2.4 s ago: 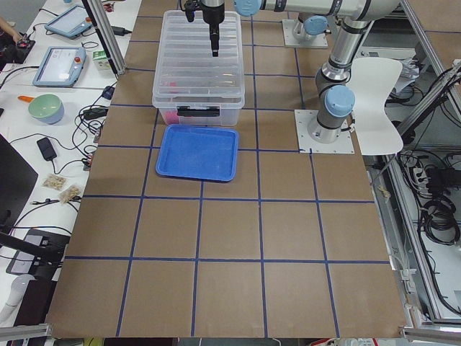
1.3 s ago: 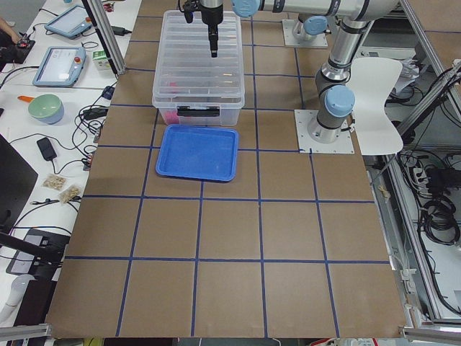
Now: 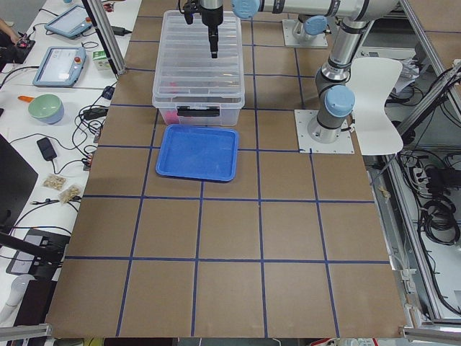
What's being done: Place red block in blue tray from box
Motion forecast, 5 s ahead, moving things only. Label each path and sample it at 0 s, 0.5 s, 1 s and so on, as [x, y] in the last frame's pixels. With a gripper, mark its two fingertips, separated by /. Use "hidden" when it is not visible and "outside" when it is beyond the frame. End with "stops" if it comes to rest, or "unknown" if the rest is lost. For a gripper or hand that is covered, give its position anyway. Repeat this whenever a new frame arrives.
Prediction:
clear plastic box lid: [200, 54] [200, 51] [200, 48] [200, 45] [200, 41] [200, 38] [200, 35] [200, 33] stops
robot's right gripper: [204, 16]/[207, 6] [204, 17]/[206, 8] [204, 14]/[207, 5] [204, 11]/[208, 1] [204, 8]/outside [205, 5]/outside [205, 2]/outside outside outside stops

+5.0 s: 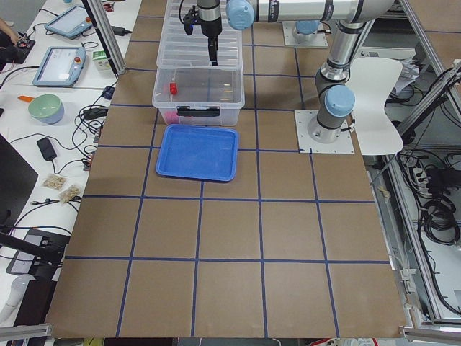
robot's left gripper: [215, 66]/[216, 51] [217, 81]/[218, 67] [216, 91]/[218, 77] [216, 97]/[218, 83] [216, 101]/[217, 87] [215, 103]/[217, 90] [215, 107]/[216, 94] [215, 110]/[216, 96] [215, 112]/[216, 99] [217, 114]/[218, 102] [217, 114]/[218, 105]

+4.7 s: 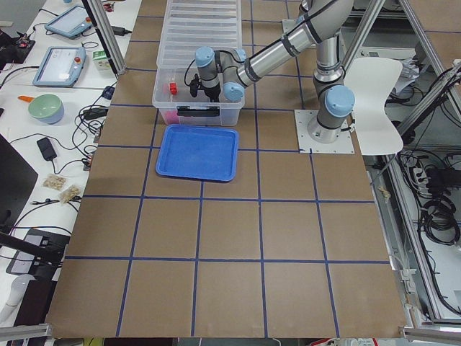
red block: hidden hidden hidden [207, 84] [206, 104] [204, 126] [202, 142] [202, 149] [202, 157] stops
robot's left gripper: [217, 115]/[218, 102] [217, 112]/[217, 107] [215, 105]/[215, 100] [213, 88]/[213, 83] [211, 94]/[212, 89] [206, 128]/[208, 122] [204, 149]/[206, 143] [204, 157]/[206, 151] [203, 163]/[206, 153] [199, 160]/[205, 144] [199, 135]/[206, 117]
robot's right gripper: outside outside outside outside outside outside outside outside outside outside [216, 2]/outside

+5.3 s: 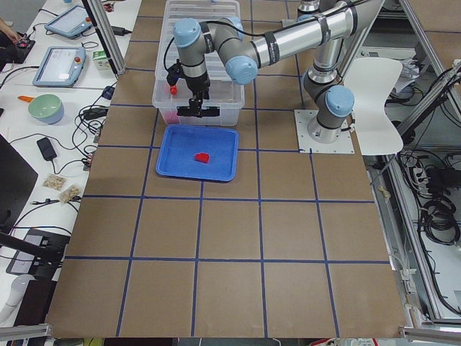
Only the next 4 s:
clear plastic box lid: [200, 40] [200, 45] [199, 51] [199, 55] stops
robot's left gripper: [200, 116]/[207, 100] [208, 85]/[211, 70] [215, 64]/[215, 50] [214, 61]/[214, 47] [214, 65]/[213, 51] stops
robot's right gripper: [215, 3]/outside [214, 8]/outside [214, 12]/[216, 2] [215, 15]/[217, 5] [213, 12]/[215, 2] outside outside outside outside

